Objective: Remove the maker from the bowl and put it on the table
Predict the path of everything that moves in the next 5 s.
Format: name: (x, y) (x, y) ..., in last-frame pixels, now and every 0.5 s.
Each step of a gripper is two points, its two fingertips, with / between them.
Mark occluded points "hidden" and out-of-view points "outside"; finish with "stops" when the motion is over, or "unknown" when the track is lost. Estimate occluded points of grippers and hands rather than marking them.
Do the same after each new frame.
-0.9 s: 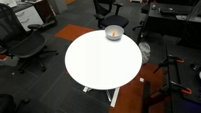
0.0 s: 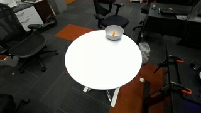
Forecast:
orange marker: (114, 33) (114, 33) (114, 33) (114, 33) (114, 33) (114, 33) (114, 33) (115, 33) (115, 32) (111, 24) (103, 22)
gripper: outside (125, 9)/(117, 11) (120, 19)/(110, 20) (121, 24)/(111, 25) (121, 28)/(111, 29) (122, 30)/(112, 31) (122, 32)/(112, 34) (119, 34)/(114, 35) (116, 34)/(114, 34) (110, 22)/(108, 22) (103, 18)/(101, 19)

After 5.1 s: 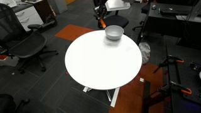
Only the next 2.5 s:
orange marker: (101, 22) (93, 39) (99, 48) (103, 52) (102, 55) (102, 56)
gripper: (101, 20)/(99, 20) (92, 39)/(90, 39) (100, 48)/(98, 49) (103, 52)/(102, 53) (103, 52)/(100, 54) (102, 46)/(94, 51)

